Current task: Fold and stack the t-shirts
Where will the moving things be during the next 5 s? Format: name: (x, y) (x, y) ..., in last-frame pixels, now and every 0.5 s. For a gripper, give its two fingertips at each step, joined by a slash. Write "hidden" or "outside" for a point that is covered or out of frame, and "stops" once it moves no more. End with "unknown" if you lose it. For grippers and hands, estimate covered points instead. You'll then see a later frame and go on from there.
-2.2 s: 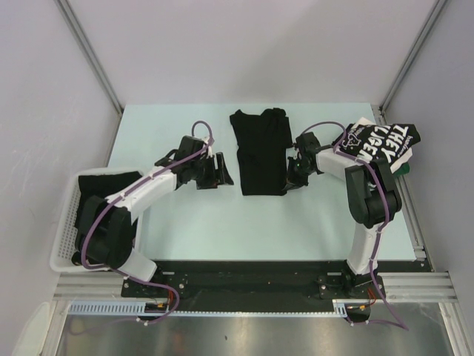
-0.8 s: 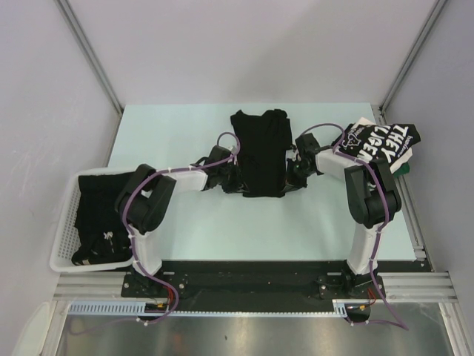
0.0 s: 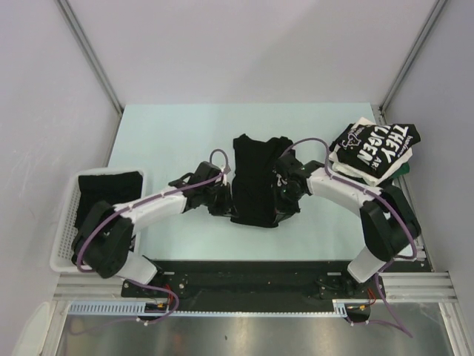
plain black t-shirt: (258, 180) (261, 169) (263, 162) (263, 160) (264, 159) (267, 154) (269, 151) stops
robot's left gripper: (236, 215)/(237, 215) (243, 187)/(244, 187) (239, 157)/(240, 157) (244, 139)/(245, 139) (245, 141)/(246, 140) (240, 132)/(241, 132) (238, 132)/(239, 132) (237, 144)/(238, 143) (230, 144)/(233, 144) (208, 153)/(229, 151) (197, 160)/(220, 158)
robot's right gripper: (275, 221)/(275, 221) (280, 186)/(280, 186) (280, 158)/(280, 158) (282, 147)/(282, 147) (283, 142)/(283, 142) (285, 139)/(285, 139) (282, 132)/(283, 133) (279, 124)/(289, 128) (284, 110)/(285, 110) (273, 133)/(273, 133) (270, 135)/(270, 135)

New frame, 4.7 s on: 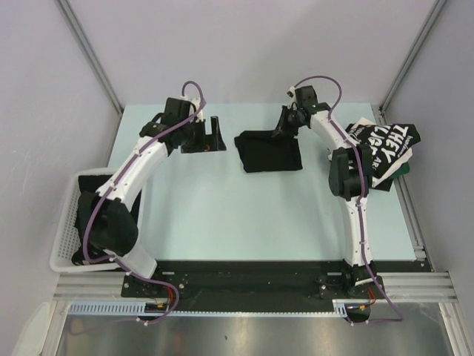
robot's left gripper: (203, 150)/(225, 148) (194, 165)/(217, 163) (188, 171)/(212, 169) (197, 165)/(220, 162) (199, 160)/(222, 157) (195, 167)/(218, 164) (194, 169)/(217, 166) (193, 171)/(216, 168) (193, 171)/(216, 168) (193, 171)/(216, 168) (199, 168)/(222, 165)
robot's right gripper: (272, 136)/(272, 136) (268, 135)/(268, 135) (269, 118)/(269, 118) (279, 132)/(281, 133) (288, 155)/(297, 160) (292, 159)/(303, 164) (294, 162)/(305, 166) (291, 167)/(303, 171) (288, 166)/(296, 169) (290, 168)/(290, 168) (284, 174)/(284, 174)

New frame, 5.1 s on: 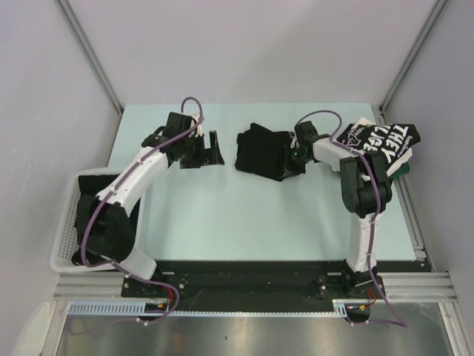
plain black t-shirt: (264, 153) (261, 177) (264, 183) (264, 183) (265, 184) (265, 185) (266, 185) (271, 179) (278, 156) (299, 136) (331, 124)
robot's left gripper: (201, 166)/(223, 163) (221, 159)/(240, 155) (235, 166)/(252, 163) (242, 165)/(257, 161) (247, 164)/(261, 160) (253, 168)/(256, 167) (255, 169)/(255, 169) (258, 166)/(258, 166) (264, 131)/(264, 131) (278, 120)/(278, 120) (321, 107)/(321, 107)
robot's right gripper: (281, 178)/(281, 178) (278, 208)/(278, 208) (281, 212)/(281, 212) (282, 212)/(282, 212) (284, 211)/(284, 211) (286, 210)/(286, 210) (286, 210)/(286, 210) (295, 191)/(295, 191) (304, 165)/(304, 165) (333, 138)/(333, 138) (359, 120)/(359, 120)

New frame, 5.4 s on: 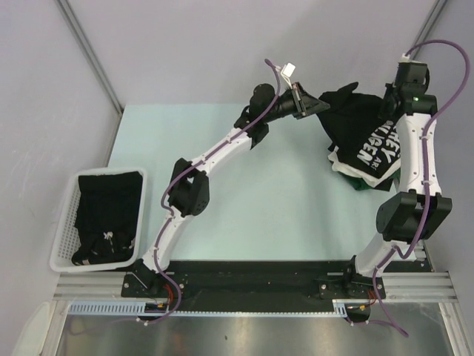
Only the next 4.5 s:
plain black t-shirt: (355, 119) (370, 114) (381, 126) (382, 135) (379, 144) stops
robot's left gripper: (328, 105)/(328, 105) (340, 107)/(340, 107) (351, 126)/(351, 126) (352, 135)/(352, 135) (351, 141)/(351, 141) (349, 148)/(350, 147) (334, 154)/(346, 146) (333, 155)/(344, 147) (319, 159)/(332, 152) (249, 130)/(271, 127)
robot's right gripper: (389, 115)/(389, 115) (413, 102)/(413, 102) (423, 113)/(423, 113) (424, 123)/(424, 123) (419, 138)/(419, 138) (419, 138)/(419, 139) (430, 133)/(441, 138) (420, 121)/(447, 132) (417, 95)/(448, 106) (312, 104)/(338, 105)

